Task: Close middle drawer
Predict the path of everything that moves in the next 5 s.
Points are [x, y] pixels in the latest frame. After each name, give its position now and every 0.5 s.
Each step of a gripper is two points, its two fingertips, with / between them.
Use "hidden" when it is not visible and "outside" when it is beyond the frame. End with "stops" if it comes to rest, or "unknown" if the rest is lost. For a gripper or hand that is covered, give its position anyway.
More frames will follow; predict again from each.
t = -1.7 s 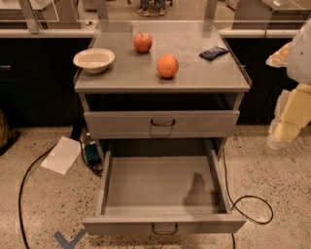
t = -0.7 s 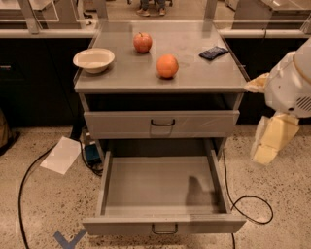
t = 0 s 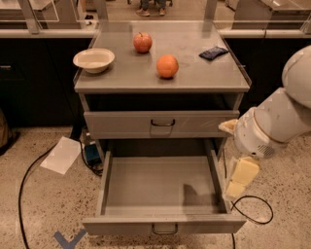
robot gripper: [220, 126]/[228, 198] [214, 152]/[221, 220] [210, 164]/[217, 230] [206, 174]/[213, 237] [196, 195]/[205, 247] [192, 212]/[203, 247] [184, 221]/[197, 247] [177, 234]/[190, 247] [174, 238]/[188, 247] [177, 230]/[190, 247] [180, 223]/[192, 247]

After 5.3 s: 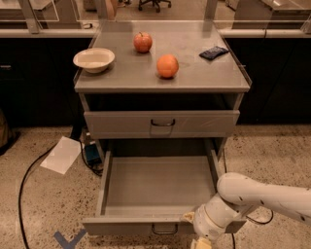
grey drawer with metal handle: [162, 191] [162, 191] [162, 191] [161, 181] [161, 177] [161, 177] [161, 177] [161, 171] [161, 166] [161, 160] [161, 159]
robot gripper: [182, 217]/[193, 247] [179, 224]/[191, 247] [179, 229]/[191, 247] [187, 215]/[195, 247] [190, 211]/[197, 247] [186, 211]/[195, 247] [183, 208]/[191, 247] [185, 201]/[191, 244] [184, 194]/[190, 237] [182, 187]/[187, 228] [180, 184]/[185, 224]

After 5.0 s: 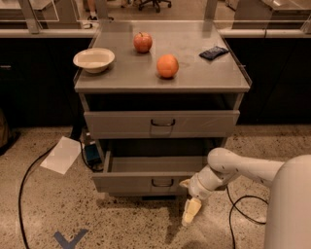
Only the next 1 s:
grey drawer with metal handle: [161, 159] [161, 157] [160, 151]
robot gripper: [180, 184]/[185, 224] [179, 178]/[185, 216] [181, 169]/[186, 207]

